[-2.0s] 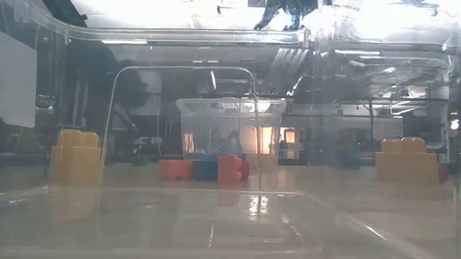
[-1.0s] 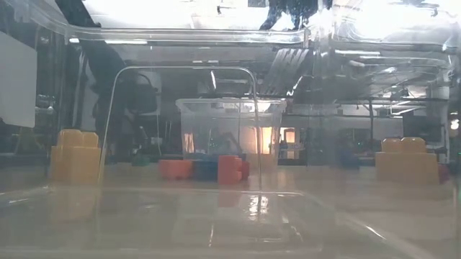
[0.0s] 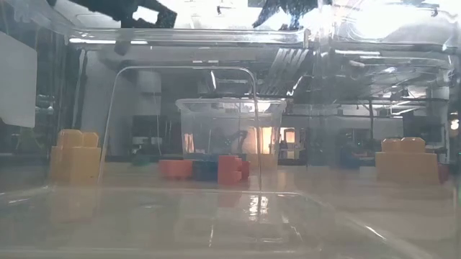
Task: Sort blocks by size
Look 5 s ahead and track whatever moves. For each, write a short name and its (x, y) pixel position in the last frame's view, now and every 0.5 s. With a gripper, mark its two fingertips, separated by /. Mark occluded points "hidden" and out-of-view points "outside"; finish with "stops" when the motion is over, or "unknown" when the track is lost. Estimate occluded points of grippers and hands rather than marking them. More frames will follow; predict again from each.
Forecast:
large yellow block: (75, 158) (75, 158) (75, 158) (75, 158) (75, 158) (75, 158) (81, 156) (91, 148) hidden hidden hidden
robot's left gripper: (174, 27)/(177, 17) outside outside outside (100, 59)/(122, 48) (73, 123)/(106, 115) (67, 156)/(102, 149) (90, 150)/(100, 147) (146, 39)/(150, 30) outside outside
robot's right gripper: (253, 27)/(265, 43) outside/(243, 1) outside outside outside outside outside outside outside outside outside

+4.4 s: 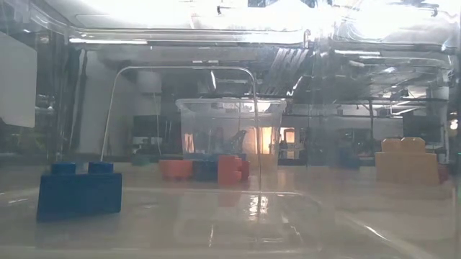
large yellow block: (406, 162) (406, 162) (406, 162) (406, 162) (406, 162) (406, 162) (376, 138) (300, 80) (264, 96) (257, 149) (259, 153)
robot's left gripper: outside outside (203, 56)/(207, 56) (201, 51)/(212, 34) outside outside outside outside outside outside (168, 27)/(182, 4)
robot's right gripper: outside outside outside outside/(309, 17) (382, 123)/(416, 130) (370, 156)/(404, 156) (376, 169)/(394, 168) (279, 55)/(289, 61) (239, 69)/(253, 79) (300, 90)/(320, 92) (325, 142)/(346, 143)

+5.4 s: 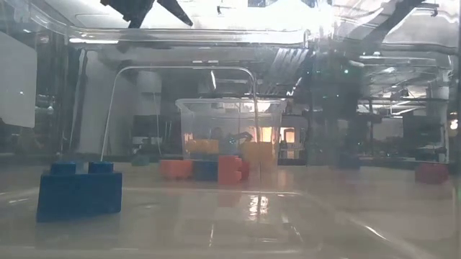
large blue block: (344, 158) (334, 131) (313, 99) (265, 85) (242, 131) (233, 149) stops
large blue block: hidden hidden hidden hidden hidden hidden hidden hidden hidden (431, 20) (268, 78)
robot's left gripper: (176, 48)/(192, 23) (184, 40)/(197, 14) (167, 6)/outside (158, 30)/(168, 8) (164, 35)/(173, 14) (162, 37)/(171, 16) (164, 36)/(171, 14) (167, 30)/(173, 6) (167, 30)/(173, 6) (166, 31)/(174, 7) (165, 33)/(174, 10)
robot's right gripper: (327, 147)/(347, 148) (325, 159)/(342, 160) (295, 104)/(304, 106) (245, 79)/(253, 84) (234, 61)/(253, 74) outside/(449, 65) outside outside outside outside (263, 59)/(270, 67)

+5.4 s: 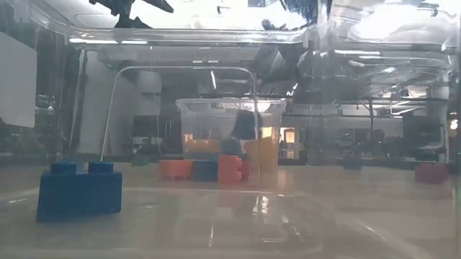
large blue block: (246, 125) (243, 156) stops
large blue block: hidden hidden hidden hidden hidden hidden hidden (258, 73) (248, 100) (235, 134) (232, 140)
robot's left gripper: (165, 33)/(174, 10) (165, 33)/(174, 10) (166, 32)/(173, 7) (165, 33)/(173, 8) (165, 33)/(173, 9) (165, 33)/(173, 9) (165, 33)/(173, 9) (171, 47)/(181, 24) (175, 38)/(184, 15) (132, 101)/(143, 100) (143, 136)/(131, 138)
robot's right gripper: (250, 68)/(261, 83) (322, 34)/(340, 59) outside outside outside outside (393, 52)/(406, 60) (256, 59)/(262, 65) (247, 66)/(260, 78) (240, 20)/(250, 37) (241, 28)/(252, 45)

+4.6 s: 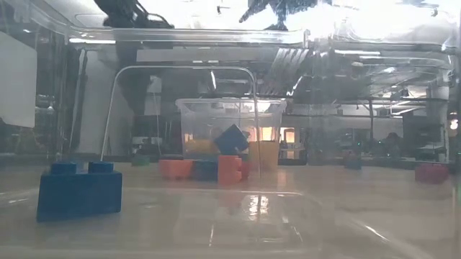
blue two-by-two block: (80, 191) (80, 191) (85, 191) stops
small green block: (140, 160) (140, 160) (140, 160) (142, 155) (145, 149) (144, 61) hidden hidden (286, 181) stops
robot's left gripper: (138, 109)/(143, 109) (146, 141)/(133, 144) (147, 154)/(137, 156) (145, 160)/(141, 161) (136, 139)/(134, 140) (161, 68)/(161, 62) outside (113, 6)/outside (95, 57)/(72, 40) (92, 136)/(76, 137) (82, 161)/(60, 164)
robot's right gripper: (240, 22)/(250, 40) (241, 27)/(252, 45) (240, 27)/(252, 44) (241, 28)/(253, 46) (241, 28)/(253, 45) (241, 28)/(252, 44) (242, 29)/(253, 45) stops

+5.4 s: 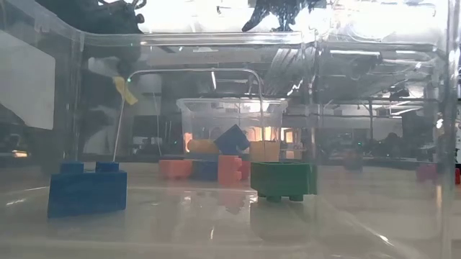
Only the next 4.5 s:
blue two-by-two block: (63, 165) hidden hidden (185, 170) stops
long red block: (437, 173) (437, 173) (437, 173) (437, 173) (437, 173) (437, 173) (437, 173) (437, 173) hidden (219, 14)
robot's left gripper: (75, 172)/(58, 174) (117, 68)/(112, 63) outside (184, 44)/(170, 6) outside outside outside outside outside outside
robot's right gripper: (243, 32)/(254, 47) (241, 22)/(250, 42) outside/(312, 29) (458, 35)/outside (457, 101)/(443, 104) (447, 142)/(416, 141) (447, 171)/(415, 168) (452, 190)/(423, 183) (361, 94)/(356, 98) outside

